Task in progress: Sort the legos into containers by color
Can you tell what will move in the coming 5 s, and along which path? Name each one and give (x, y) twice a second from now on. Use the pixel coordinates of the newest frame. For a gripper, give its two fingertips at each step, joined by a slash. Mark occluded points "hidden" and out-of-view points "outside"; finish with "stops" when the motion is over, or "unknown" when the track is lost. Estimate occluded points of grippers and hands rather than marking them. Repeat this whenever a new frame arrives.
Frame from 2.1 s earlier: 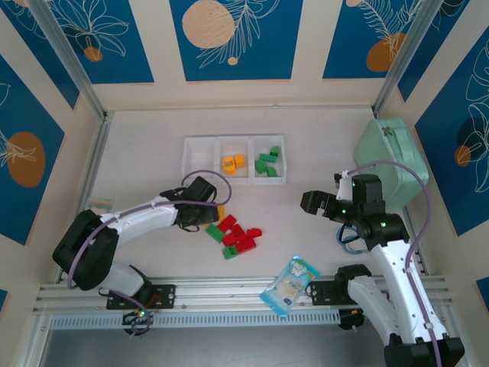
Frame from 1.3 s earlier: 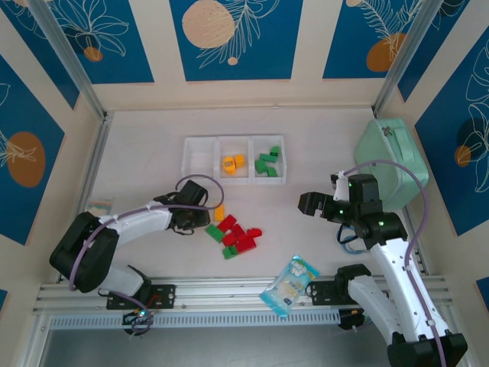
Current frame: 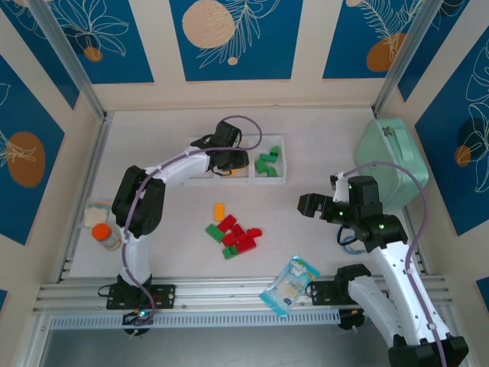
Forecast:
robot's left gripper: (237, 163)/(244, 161) (223, 167)/(241, 163) (206, 194)/(226, 192) (204, 205)/(223, 205) (205, 208)/(222, 208) (212, 207)/(220, 207) (214, 204)/(217, 204) (226, 154)/(229, 154) (228, 149)/(232, 149) (216, 156)/(232, 156) (198, 199)/(221, 201)
robot's right gripper: (301, 202)/(325, 206) (300, 202)/(324, 207) (300, 203)/(323, 208) (299, 203)/(323, 208) (299, 203)/(323, 208) (299, 203)/(323, 208) (299, 202)/(323, 207) (300, 202)/(323, 206) (298, 203)/(321, 208) (298, 204)/(321, 209) (269, 206)/(291, 195)

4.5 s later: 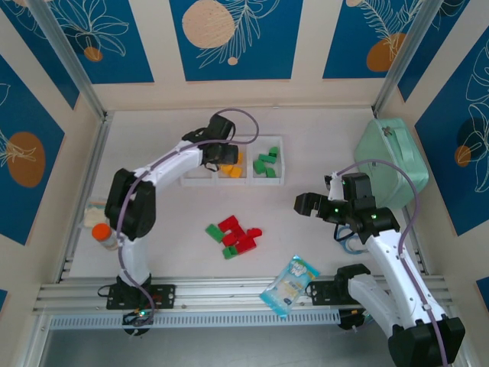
small rounded red lego: (254, 232) (254, 232) (254, 232) (254, 232) (254, 233) (249, 236) (232, 198) (212, 153) (203, 148) (200, 159) (196, 171)
robot's left gripper: (216, 156)/(232, 157) (197, 199)/(220, 201) (165, 214)/(190, 217) (157, 218)/(185, 222) (154, 216)/(182, 221) (151, 215)/(180, 219) (147, 215)/(177, 218) (130, 217)/(160, 216) (128, 217)/(157, 216) (128, 216)/(159, 215) (141, 215)/(171, 216)
robot's right gripper: (298, 204)/(320, 209) (269, 206)/(291, 194) (271, 238)/(270, 207) (262, 239)/(257, 214) (260, 239)/(256, 223) (259, 238)/(258, 234) (242, 211)/(242, 207) (209, 144)/(212, 143) (199, 161)/(202, 161) (196, 163)/(212, 163) (227, 176)/(248, 176)

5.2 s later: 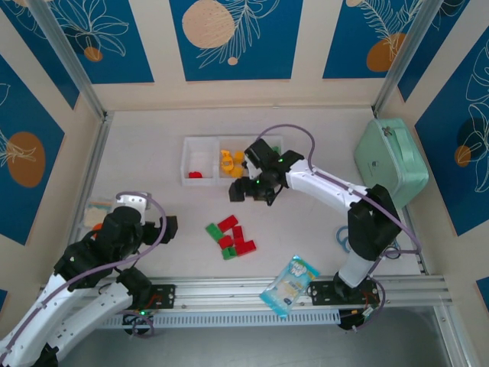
long red lego: (228, 223) (228, 223) (223, 219) (221, 217) (220, 215) (217, 209) (201, 183) (202, 175) (203, 168) stops
robot's left gripper: (142, 215)/(172, 217) (143, 215)/(172, 217) (142, 215)/(172, 217) (142, 215)/(172, 217) (143, 214)/(172, 217) (143, 214)/(172, 217) (143, 214)/(172, 217) (143, 214)/(172, 217) (145, 215)/(175, 217) (170, 225)/(195, 224) (192, 237)/(214, 228)
robot's right gripper: (235, 200)/(254, 199) (223, 222)/(242, 224) (219, 217)/(234, 220) (211, 206)/(228, 208) (213, 212)/(227, 210) (218, 211)/(225, 210) (194, 169)/(201, 167) (190, 152)/(195, 148) (189, 156)/(206, 144) (226, 136)/(253, 128) (273, 187)/(299, 184)

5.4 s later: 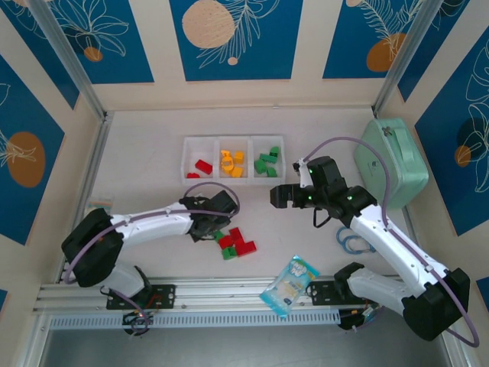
long green lego: (215, 232) hidden (213, 236) hidden hidden (264, 163) stops
robot's left gripper: (200, 230)/(220, 220) (207, 234)/(219, 227) (209, 231)/(217, 228) (226, 182)/(234, 181) (257, 149)/(265, 149) (261, 148)/(277, 150) (223, 175)/(247, 183) (210, 215)/(233, 222) (214, 235)/(231, 244) (217, 240)/(229, 247) (215, 238)/(223, 241)
robot's right gripper: (274, 195)/(299, 193) (276, 200)/(301, 197) (277, 201)/(301, 197) (285, 197)/(311, 194) (299, 207)/(325, 207) (300, 214)/(326, 215) (293, 207)/(318, 208) (283, 204)/(308, 206) (282, 207)/(306, 209) stops

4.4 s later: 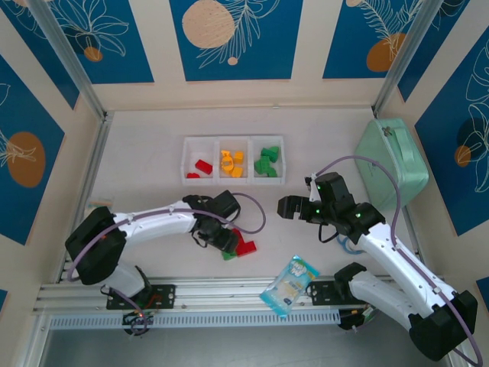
red lego brick: (237, 236) (237, 236) (237, 236) (237, 236) (237, 236) (237, 236) (237, 236) (237, 236) (241, 236) (228, 196) hidden
robot's left gripper: (216, 240)/(230, 247) (216, 239)/(225, 243) (204, 232)/(211, 234) (185, 174)/(193, 173) (192, 157)/(200, 156) (181, 157)/(205, 152) (164, 194)/(188, 188) (142, 214)/(168, 211) stops
robot's right gripper: (282, 207)/(306, 210) (282, 207)/(306, 210) (282, 208)/(306, 211) (279, 207)/(304, 210) (282, 207)/(307, 210) (260, 206)/(286, 206) (228, 227)/(253, 221) (230, 237)/(250, 230) (237, 237)/(246, 234) (226, 198)/(233, 195) (204, 140)/(210, 137)

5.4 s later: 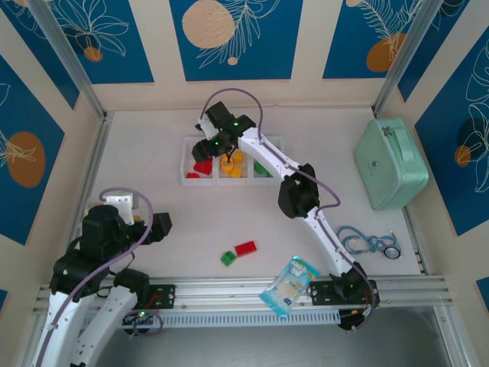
small green lego: (228, 258) (228, 258) (228, 258) (228, 258) (228, 258) (227, 262) (235, 187) (267, 154) (273, 164) stops
robot's left gripper: (140, 217)/(167, 214) (142, 217)/(169, 213) (138, 232)/(164, 231) (132, 268)/(159, 270) (133, 269)/(160, 270) (155, 245)/(175, 241) (157, 230)/(182, 226) (159, 222)/(185, 221) (160, 220)/(185, 220) (181, 227)/(205, 235) (232, 224)/(251, 243)
robot's right gripper: (198, 158)/(211, 152) (203, 160)/(223, 147) (257, 276)/(250, 246) (237, 268)/(227, 245) (231, 268)/(224, 253) (231, 264)/(228, 257) (234, 191)/(237, 183) (266, 152)/(272, 149) (253, 151)/(270, 147) (265, 149)/(290, 146) (297, 179)/(324, 177)

